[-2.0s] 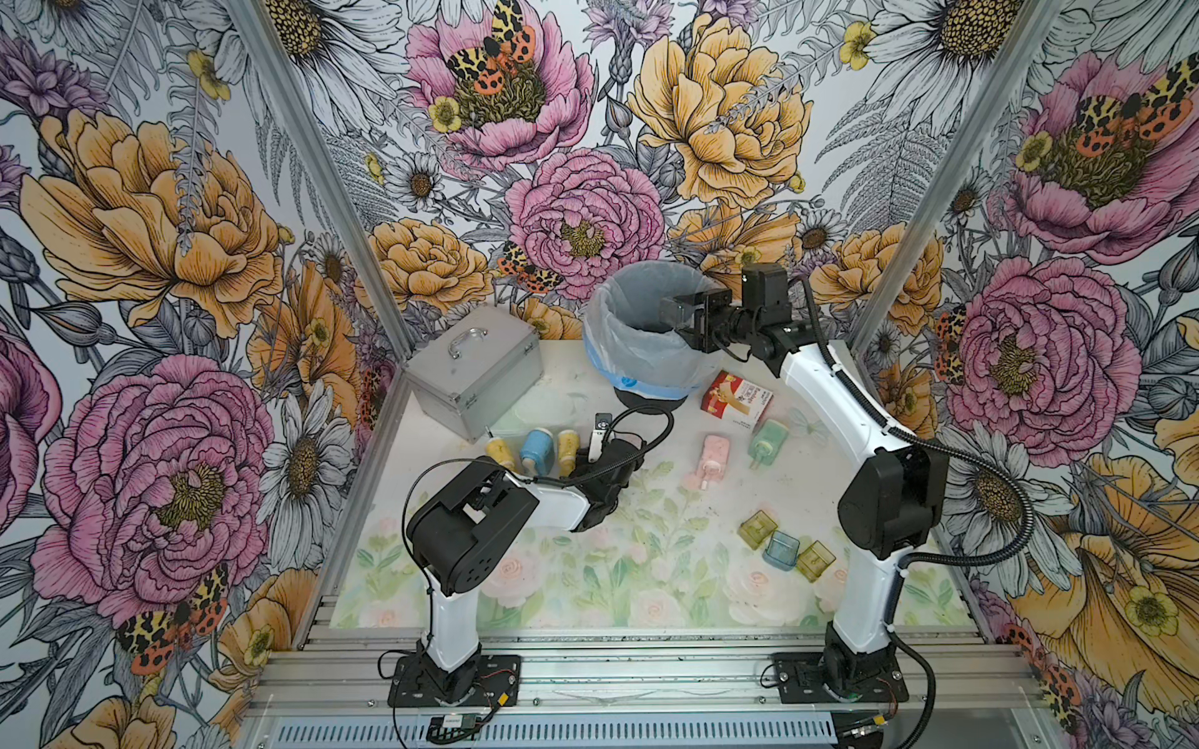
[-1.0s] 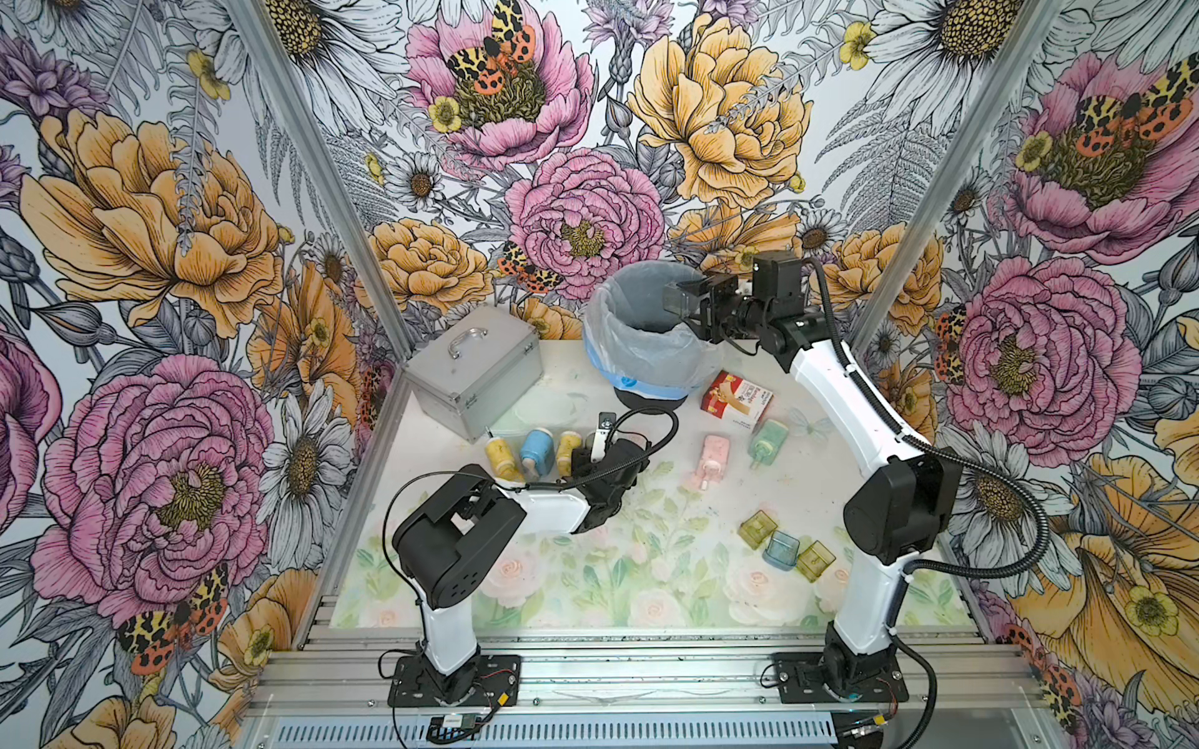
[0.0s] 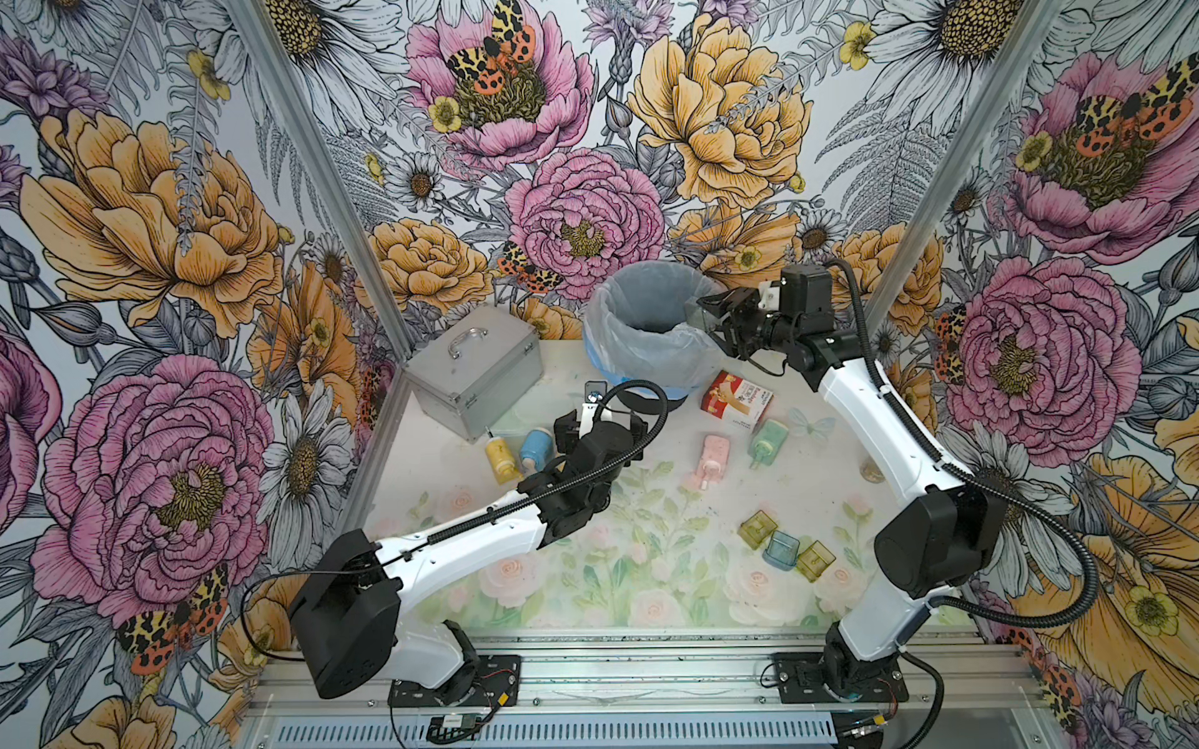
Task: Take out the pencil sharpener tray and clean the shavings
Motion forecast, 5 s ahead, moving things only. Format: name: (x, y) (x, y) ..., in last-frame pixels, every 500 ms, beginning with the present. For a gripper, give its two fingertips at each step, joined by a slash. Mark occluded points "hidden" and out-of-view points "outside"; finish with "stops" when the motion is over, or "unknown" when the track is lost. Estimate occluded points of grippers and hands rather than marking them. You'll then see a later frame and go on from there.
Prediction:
gray translucent sharpener tray: (708, 313) (735, 328) (759, 349) (786, 403) (798, 448) (788, 479) (773, 507) (748, 528) (731, 538) (717, 546) (706, 549)
robot's left gripper: (579, 413)/(632, 415) (562, 412)/(617, 414) (560, 421)/(615, 424) (558, 432)/(611, 435) (560, 439)/(613, 443) (573, 444)/(625, 451) (580, 446)/(630, 455) (588, 450)/(637, 459) (598, 451)/(646, 462) (606, 450)/(655, 460) (616, 451)/(664, 463)
robot's right gripper: (702, 301)/(708, 325) (721, 316)/(734, 336) (752, 345)/(773, 359) (785, 398)/(812, 409) (794, 446)/(823, 456) (794, 484)/(821, 495) (772, 508)/(798, 515) (733, 524)/(759, 526) (725, 538)/(750, 539) (704, 545)/(730, 544) (693, 544)/(721, 543)

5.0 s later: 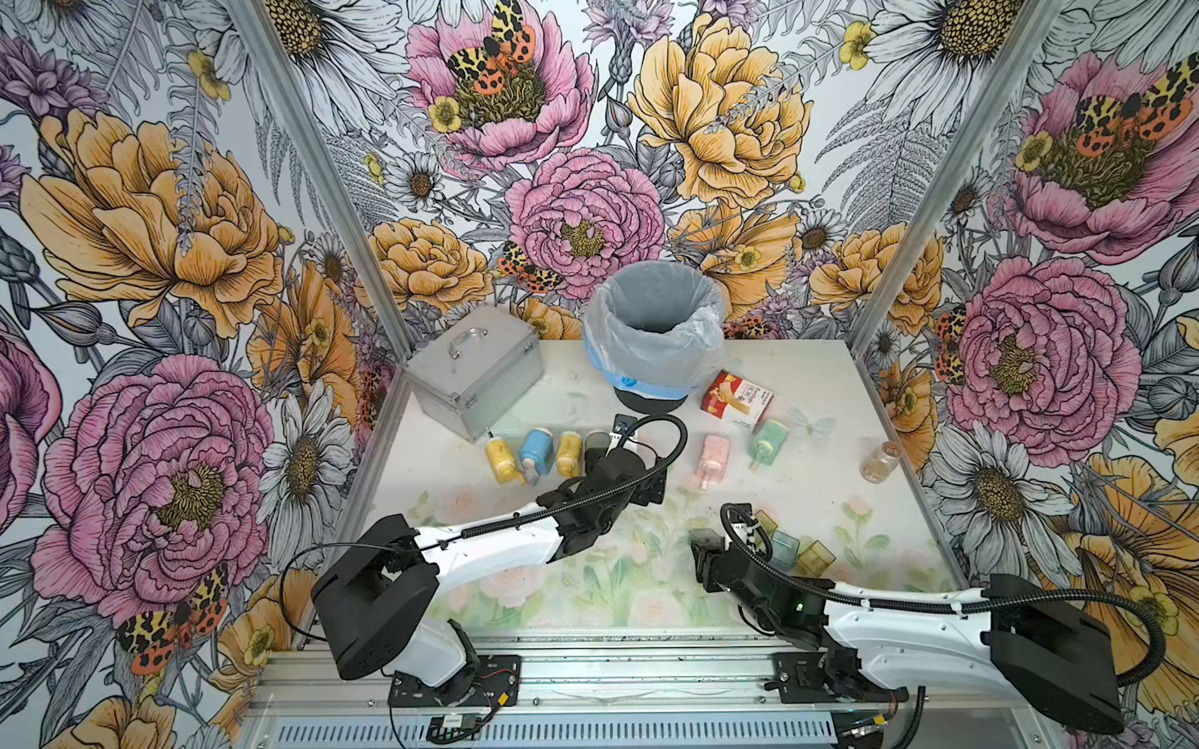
robot's left gripper: (616, 451)/(664, 463) (622, 450)/(669, 462) (642, 451)/(688, 465) (650, 456)/(695, 470) (673, 462)/(716, 479) (689, 463)/(731, 483) (697, 450)/(740, 468) (691, 444)/(732, 459) (700, 444)/(731, 455) (700, 451)/(723, 462) (696, 458)/(719, 472)
robot's right gripper: (693, 544)/(721, 543) (689, 541)/(726, 539) (704, 529)/(745, 528) (733, 508)/(772, 517) (764, 492)/(802, 511) (785, 485)/(817, 511) (794, 484)/(821, 512) (794, 483)/(820, 511) (793, 483)/(819, 510) (789, 480)/(815, 507) (783, 479)/(808, 504)

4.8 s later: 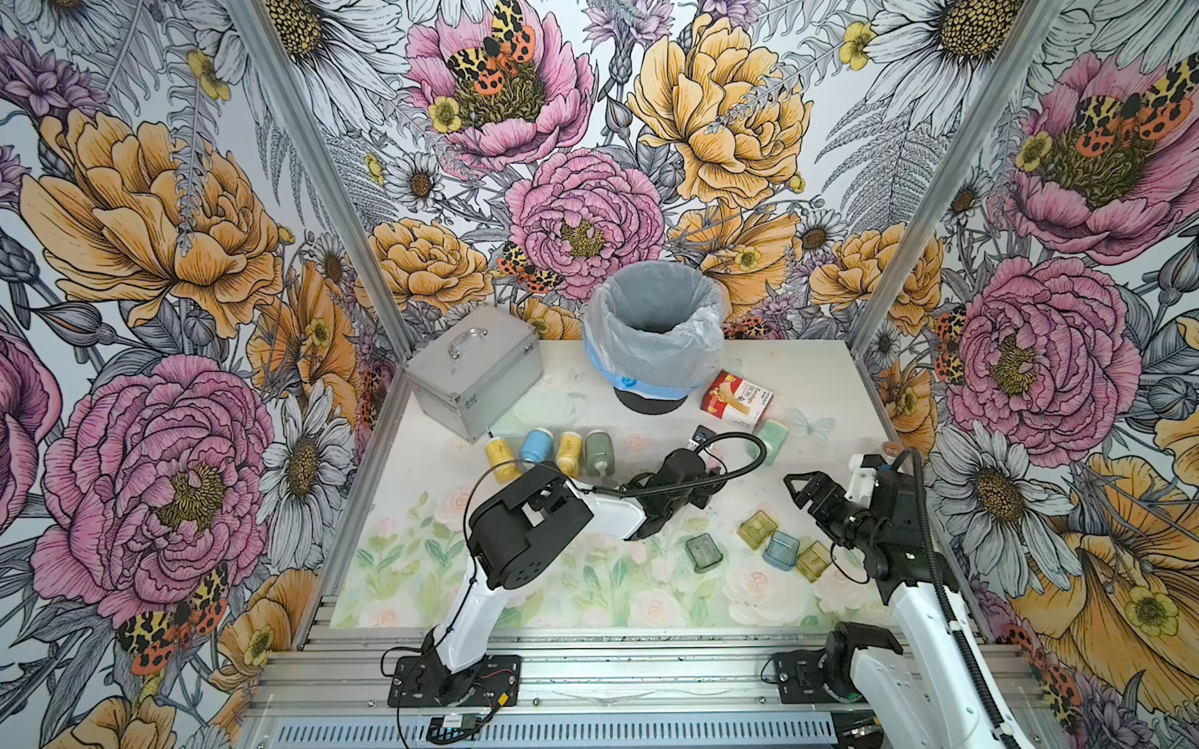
pink pencil sharpener: (710, 466) (705, 472) (703, 483) (692, 488) (674, 495) (663, 516) (651, 527) (646, 534) stops
pink translucent sharpener tray: hidden hidden hidden (698, 507) (685, 514) (674, 537) (662, 552) (657, 561) stops
robot's left gripper: (696, 457)/(719, 470) (695, 462)/(718, 477) (694, 477)/(715, 494) (685, 481)/(705, 499) (672, 482)/(689, 502) (677, 505)/(684, 528) (666, 512)/(667, 538) (660, 522)/(657, 550) stops
robot's right gripper: (787, 478)/(812, 503) (775, 481)/(799, 505) (770, 481)/(791, 503) (754, 486)/(775, 503) (723, 491)/(743, 494) (719, 509)/(728, 489) (697, 545)/(694, 511) (698, 565)/(692, 521) (683, 586)/(677, 535) (664, 585)/(663, 536) (658, 575)/(659, 534)

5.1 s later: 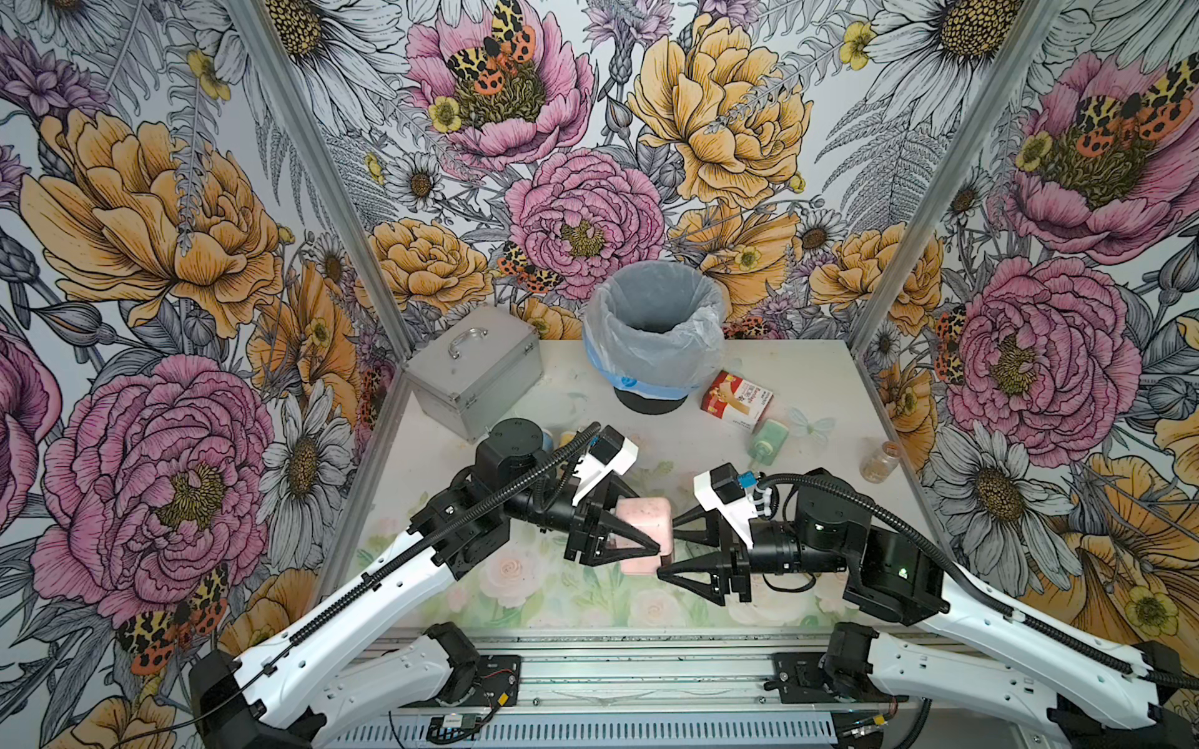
pink pencil sharpener: (644, 536) (644, 534) (644, 534) (624, 522) (603, 517) (593, 497) (582, 478) (573, 466) (574, 458) (586, 452) (600, 446)
pink translucent sharpener tray: (656, 562) (656, 560) (656, 558) (676, 545) (689, 532) (672, 473) (661, 421) (653, 385) (652, 344) (650, 322) (647, 306)
robot's left gripper: (660, 520)/(657, 548) (661, 520)/(657, 548) (660, 518)/(656, 547) (641, 507)/(640, 534) (618, 500)/(619, 527) (600, 481)/(613, 501) (582, 462)/(602, 477) (569, 452)/(594, 464) (566, 450)/(594, 458) (581, 442)/(608, 450) (596, 436)/(623, 444)
robot's right gripper: (657, 573)/(659, 533) (654, 569)/(656, 532) (658, 561)/(659, 530) (686, 552)/(686, 522) (696, 541)/(698, 512) (680, 476)/(689, 454) (671, 422)/(682, 405) (667, 384)/(678, 373) (662, 341)/(675, 337) (657, 313)/(670, 319) (651, 292)/(662, 306)

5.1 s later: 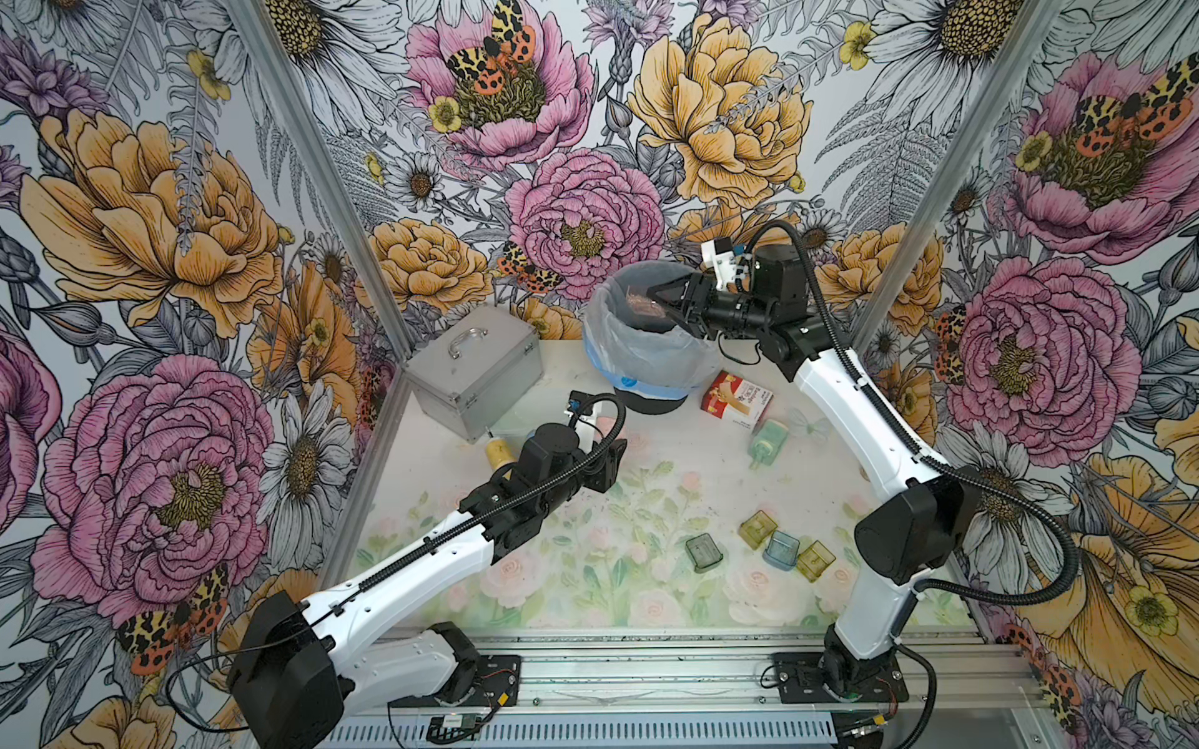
pink pencil sharpener: (601, 446) (619, 441) (633, 440) hidden hidden hidden hidden hidden hidden hidden hidden
pink translucent sharpener tray: (646, 303) (647, 295) (649, 287) (652, 287) (656, 288) (660, 290) (664, 294) (666, 296) (671, 301) (688, 313) (701, 321)
robot's left gripper: (598, 435)/(625, 444) (612, 435)/(639, 444) (627, 435)/(654, 442) (637, 438)/(665, 446) (637, 435)/(665, 442) (632, 438)/(660, 443) (633, 440)/(660, 445) (625, 439)/(652, 443) (628, 447)/(653, 450) (627, 452)/(653, 455) (624, 452)/(661, 456)
robot's right gripper: (650, 291)/(660, 306) (656, 281)/(662, 301) (655, 270)/(657, 294) (658, 275)/(656, 302) (659, 273)/(650, 299) (671, 274)/(663, 302) (672, 288)/(668, 316) (667, 275)/(666, 304) (676, 285)/(677, 313) (692, 304)/(694, 331) (713, 313)/(715, 339)

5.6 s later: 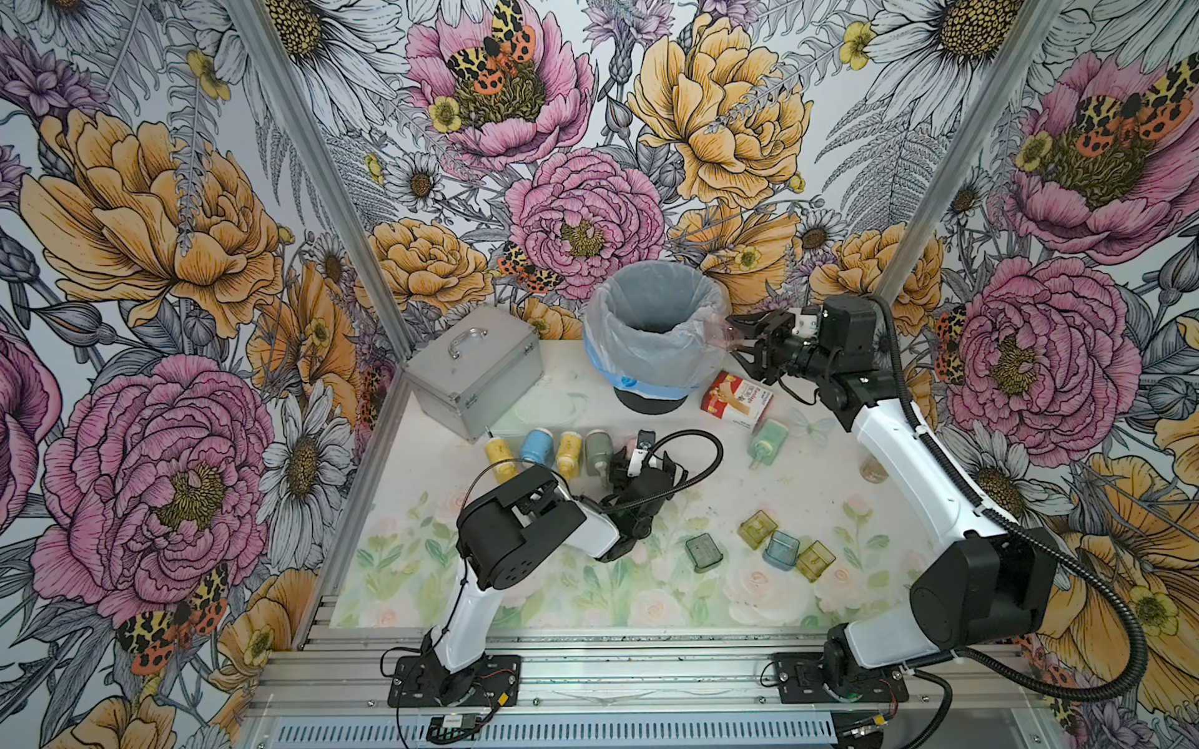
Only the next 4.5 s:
pink translucent sharpener tray: (717, 331) (739, 340) (760, 350) (773, 379) (791, 412) (791, 448) (785, 477) (770, 500) (756, 519) (746, 540)
robot's left gripper: (628, 449)/(665, 454) (632, 431)/(671, 438) (630, 423)/(676, 432) (630, 420)/(681, 432) (635, 422)/(685, 437) (642, 415)/(689, 431) (644, 426)/(691, 444) (644, 437)/(691, 455) (650, 454)/(697, 474) (650, 459)/(698, 480)
robot's right gripper: (730, 318)/(731, 344) (746, 326)/(746, 351) (767, 339)/(769, 362) (779, 370)/(791, 389) (790, 405)/(808, 421) (792, 445)/(815, 459) (780, 480)/(806, 490) (760, 500)/(786, 507) (749, 524)/(776, 529) (738, 540)/(766, 543)

